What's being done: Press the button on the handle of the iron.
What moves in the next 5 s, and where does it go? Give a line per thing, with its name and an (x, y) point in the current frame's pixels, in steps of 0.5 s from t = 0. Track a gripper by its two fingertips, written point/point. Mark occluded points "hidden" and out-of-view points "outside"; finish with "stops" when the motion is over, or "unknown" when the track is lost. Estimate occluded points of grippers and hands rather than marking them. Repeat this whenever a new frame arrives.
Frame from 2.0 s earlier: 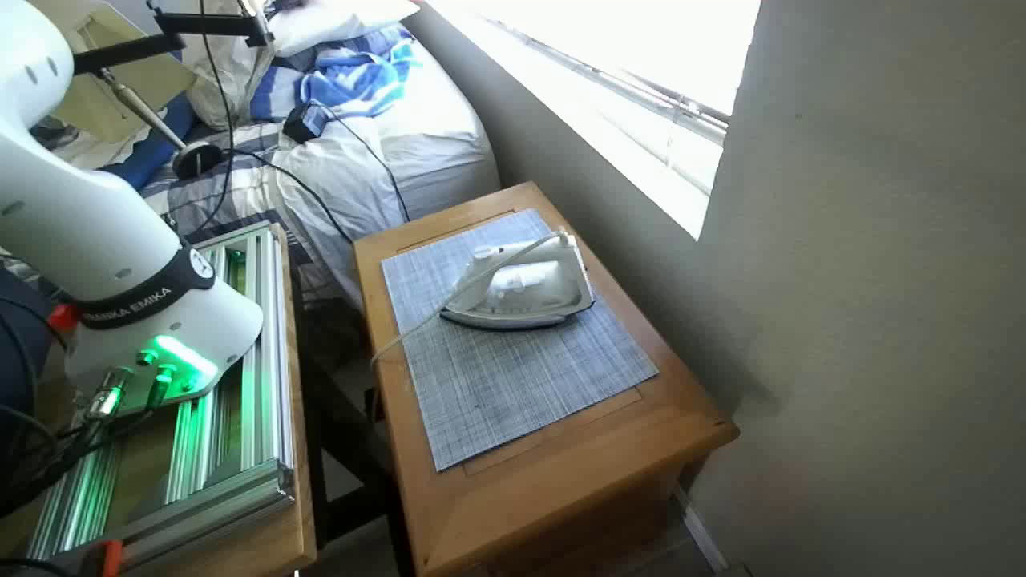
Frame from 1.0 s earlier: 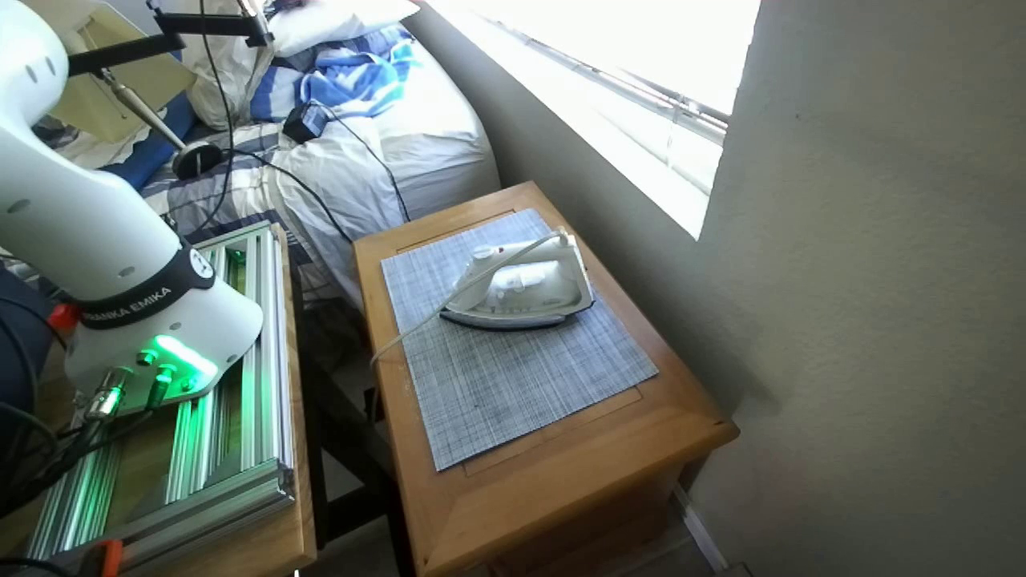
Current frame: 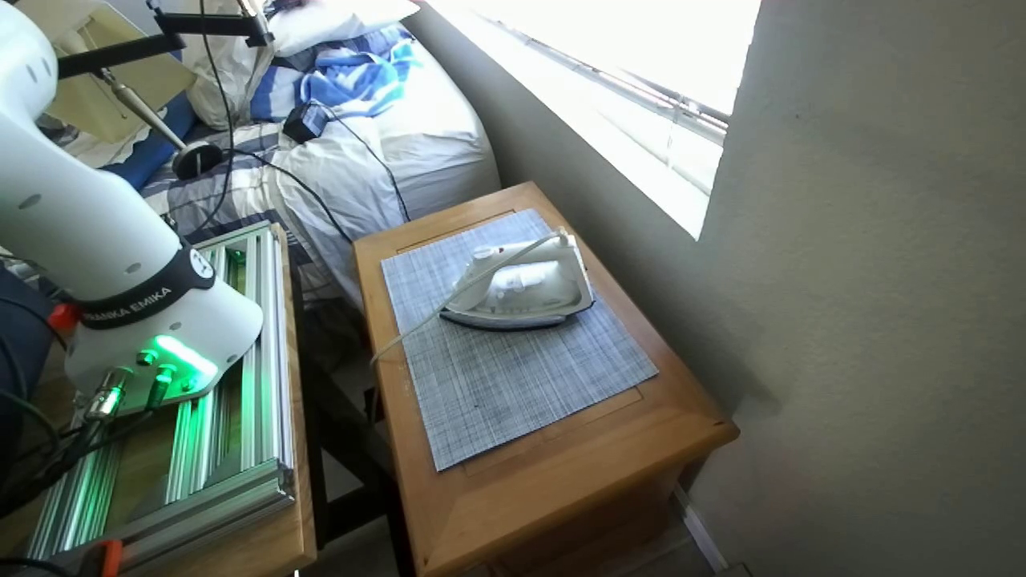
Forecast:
gripper: outside outside (444, 60)/(436, 37) (452, 107)/(449, 96) (457, 154)/(457, 154) (463, 191)/(463, 190) (460, 201)/(460, 201) (451, 233)/(451, 233) (464, 252)/(464, 252) (470, 261)/(470, 261) (470, 260)/(470, 259)

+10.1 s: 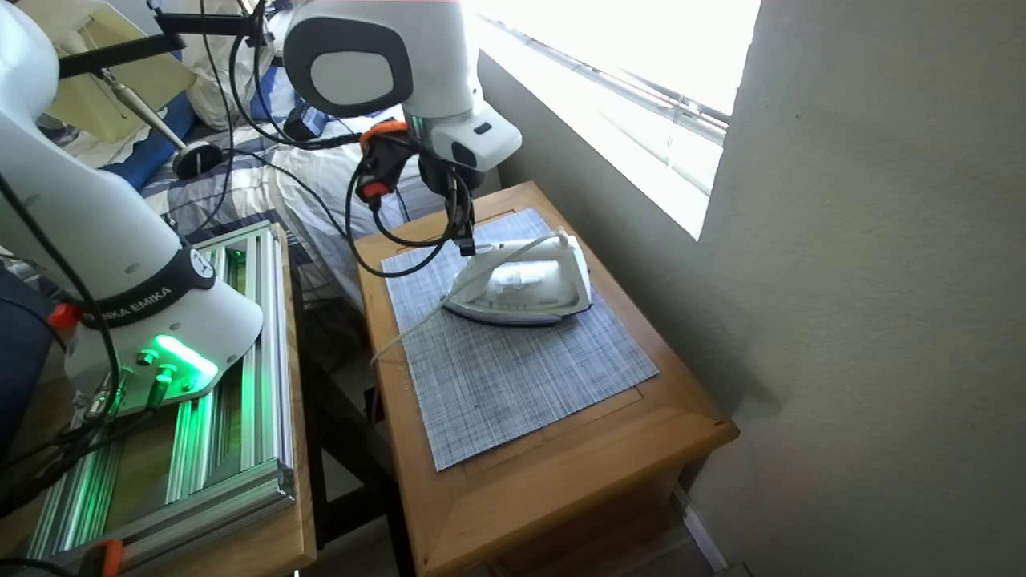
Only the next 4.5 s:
gripper: (468, 253)/(468, 253) (470, 255)/(470, 254) (471, 254)/(471, 254) (471, 254)/(471, 254) (471, 254)/(471, 253) (477, 249)/(477, 248) (485, 233)/(485, 233) (482, 217)/(482, 211) (479, 193)/(476, 171) (465, 153)/(462, 127)

